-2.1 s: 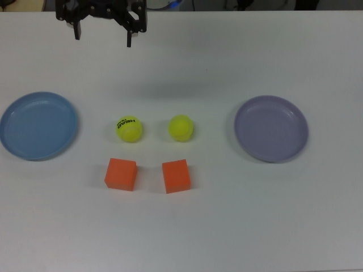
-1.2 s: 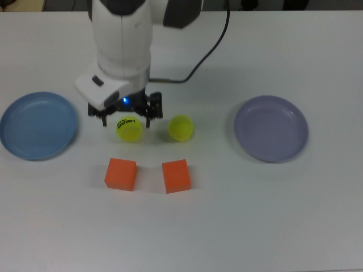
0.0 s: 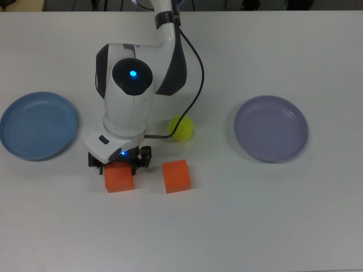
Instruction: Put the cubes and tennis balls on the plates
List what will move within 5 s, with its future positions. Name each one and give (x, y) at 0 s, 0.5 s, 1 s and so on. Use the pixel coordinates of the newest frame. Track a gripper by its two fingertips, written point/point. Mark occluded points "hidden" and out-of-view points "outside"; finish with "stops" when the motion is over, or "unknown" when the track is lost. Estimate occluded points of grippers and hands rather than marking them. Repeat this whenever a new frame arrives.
orange cube: (119, 176) (87, 156) (45, 128) (38, 135) (37, 136) stops
orange cube: (176, 176) (176, 176) (176, 176) (176, 176) (176, 176) (176, 176) (176, 176) (185, 176) (140, 151) (77, 90) (43, 102)
gripper: (97, 169)/(128, 170) (79, 155)/(104, 159) (23, 107)/(47, 115) (24, 125)/(51, 133) (7, 117)/(46, 125) (102, 140)/(139, 141) (148, 165)/(183, 161) (163, 176)/(190, 172) (134, 160)/(158, 161) (57, 74)/(83, 78) (29, 98)/(53, 103)

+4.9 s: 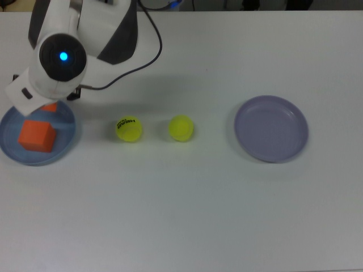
orange cube: (44, 98) (39, 115) stops
yellow tennis ball with HEAD logo: (129, 129) (129, 129) (129, 129) (129, 129) (129, 129) (130, 131) (152, 134) (226, 128) (257, 122) (256, 128) (259, 129)
gripper: (29, 89)/(54, 94) (26, 108)/(50, 112) (27, 105)/(65, 112) (103, 120)/(137, 120) (110, 120)/(142, 118) (113, 128)/(138, 126) (125, 137)/(149, 135) (212, 130)/(233, 124) (240, 121)/(264, 115) (216, 121)/(246, 117) (161, 129)/(191, 129)

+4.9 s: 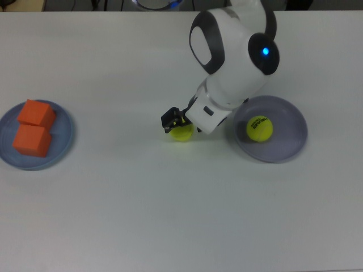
yellow tennis ball with HEAD logo: (259, 129) (258, 129) (258, 129) (258, 129) (258, 129) (258, 129) (255, 129) (248, 126) stops
plain yellow tennis ball: (181, 128) (181, 128) (194, 132) (228, 129) (274, 119) (288, 113) (283, 118) (289, 118) (292, 117) stops
gripper: (164, 129)/(194, 129) (161, 128)/(190, 127) (163, 126)/(184, 126) (212, 134)/(234, 130) (252, 124)/(271, 118) (269, 116)/(286, 110) (266, 112)/(293, 108) (226, 76)/(262, 74) (137, 18)/(182, 24) (98, 4)/(143, 14) outside/(109, 11)

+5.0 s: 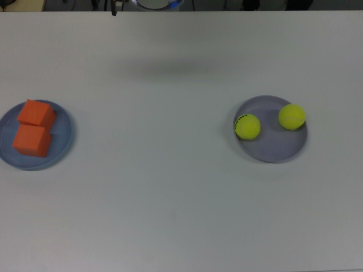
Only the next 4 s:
gripper: outside/(109, 11) outside/(105, 5) outside/(103, 2) outside/(106, 2) outside/(106, 2) outside/(98, 0) outside outside outside

